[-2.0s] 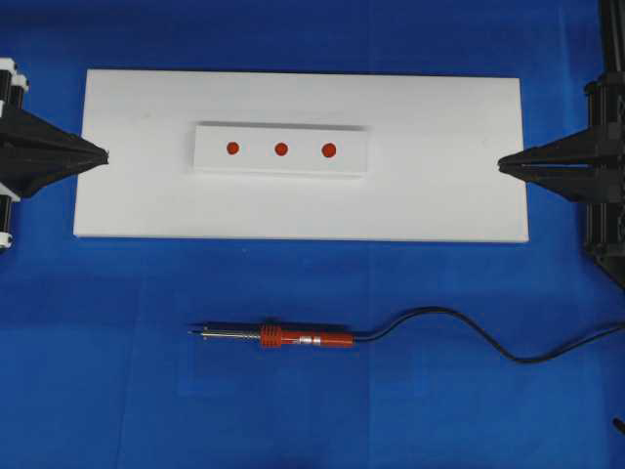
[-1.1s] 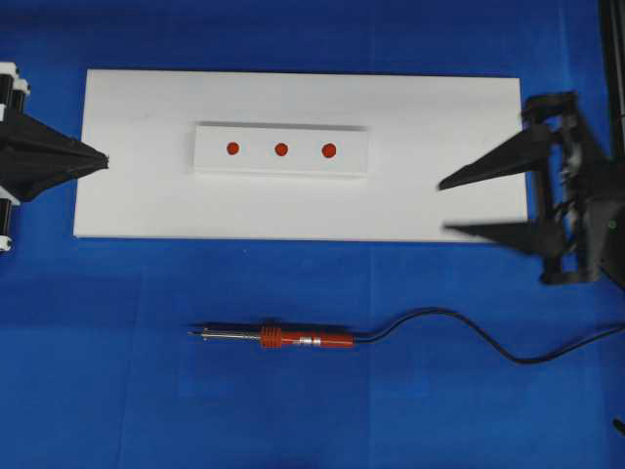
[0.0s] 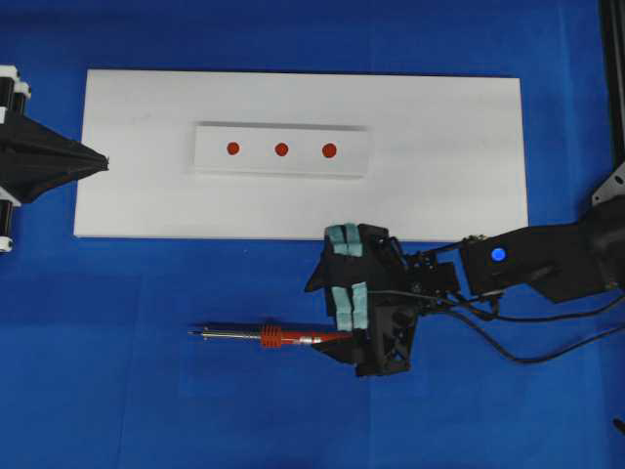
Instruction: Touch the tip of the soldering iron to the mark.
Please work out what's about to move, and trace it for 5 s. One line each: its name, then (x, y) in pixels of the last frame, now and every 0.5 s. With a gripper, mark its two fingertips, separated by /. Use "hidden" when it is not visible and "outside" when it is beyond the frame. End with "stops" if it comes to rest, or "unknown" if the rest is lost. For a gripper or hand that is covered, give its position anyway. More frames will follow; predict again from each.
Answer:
red-handled soldering iron: (277, 337) (277, 337) (277, 337) (277, 337) (279, 333) (280, 302) (281, 264) (285, 198) (291, 120) (304, 109) (329, 118)
robot's right gripper: (312, 353)/(311, 291) (292, 366)/(293, 308) (284, 367)/(286, 328) (294, 351)/(295, 343) (290, 346)/(291, 337) (288, 328)/(287, 318) (290, 308)/(289, 298) (296, 201)/(297, 191) (304, 120)/(305, 110) (307, 117)/(308, 107) (345, 129)/(346, 120)

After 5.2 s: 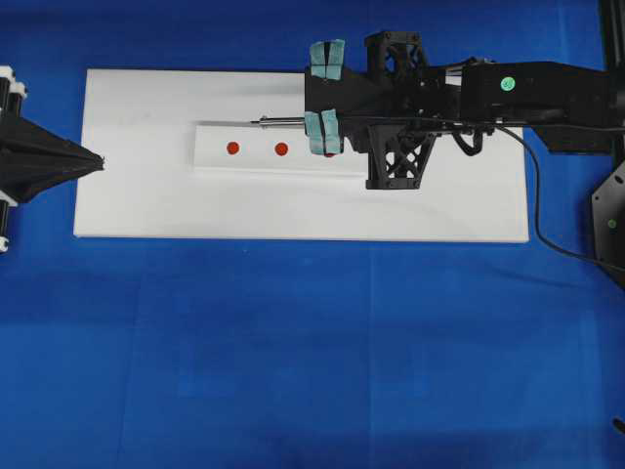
red-handled soldering iron: (339, 121) (338, 121) (333, 124) (319, 134) (310, 143) (310, 143) (310, 143) (310, 135) (316, 121) (336, 114) (371, 117)
robot's right gripper: (348, 130)/(349, 120) (346, 130)/(347, 120) (344, 131)/(345, 121) (327, 143)/(328, 134) (324, 151)/(325, 142) (324, 151)/(324, 142) (324, 151)/(325, 142) (325, 151)/(325, 142) (327, 120)/(328, 110) (346, 122)/(347, 112) (383, 125)/(385, 115)

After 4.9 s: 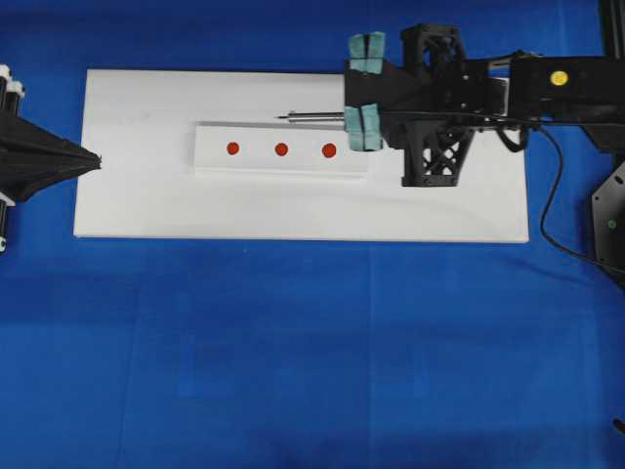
red-handled soldering iron: (371, 117) (372, 118) (372, 119) (365, 135) (358, 144) (357, 144) (357, 144) (360, 131) (365, 105) (377, 98) (402, 101)
robot's right gripper: (381, 125)/(382, 115) (383, 125)/(384, 115) (383, 125)/(384, 115) (379, 143)/(380, 134) (373, 151)/(374, 142) (374, 150)/(374, 142) (374, 151)/(374, 142) (374, 143)/(375, 134) (382, 106)/(383, 96) (395, 105)/(396, 95) (448, 113)/(449, 103)

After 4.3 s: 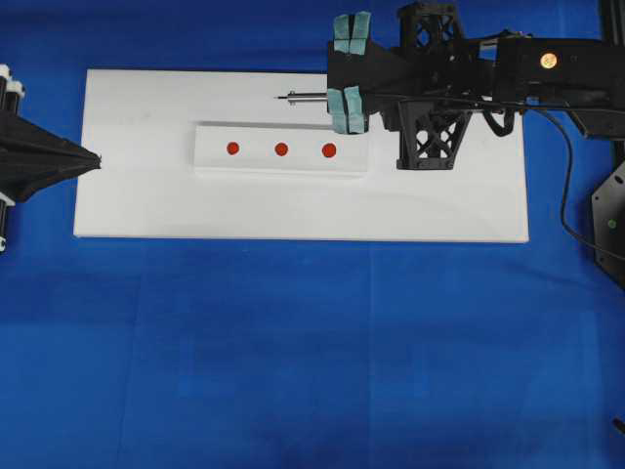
red-handled soldering iron: (368, 97) (393, 100) (417, 102) (434, 108) (423, 125) (411, 141) (409, 144) (409, 144) (411, 141) (424, 104) (430, 120)
robot's right gripper: (383, 104)/(384, 94) (431, 112)/(432, 102) (449, 113)/(450, 103) (447, 115)/(448, 105) (430, 136)/(431, 127) (422, 151)/(423, 142) (424, 149)/(424, 141) (424, 149)/(425, 141) (425, 149)/(426, 140) (438, 113)/(439, 103) (443, 121)/(445, 111)

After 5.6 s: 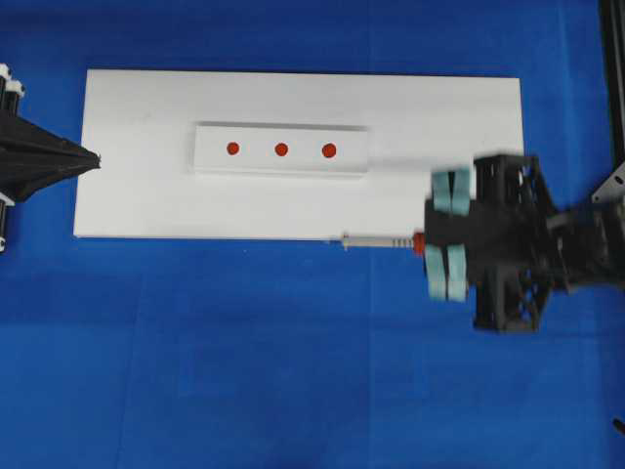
red-handled soldering iron: (433, 243) (399, 276) (355, 295) (303, 306) (253, 317) (262, 324) (267, 328) stops
robot's right gripper: (444, 251)/(445, 241) (435, 294)/(437, 284) (343, 308)/(344, 298) (282, 306)/(282, 296) (268, 321)/(268, 311) (279, 332)/(279, 323) (278, 335)/(278, 326) (276, 355)/(279, 299) (282, 348)/(287, 284) (294, 333)/(300, 263) (282, 202)/(297, 136)

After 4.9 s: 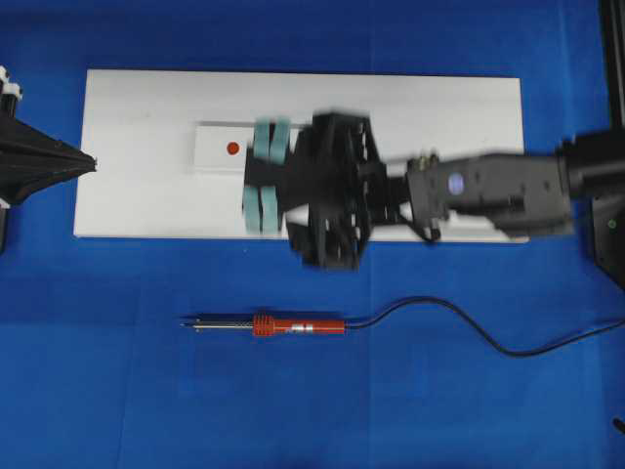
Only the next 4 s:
robot's right gripper: (282, 223)/(295, 156) (313, 178)/(328, 111) (451, 163)/(467, 92) (533, 176)/(545, 106) (526, 199)/(533, 133) stops

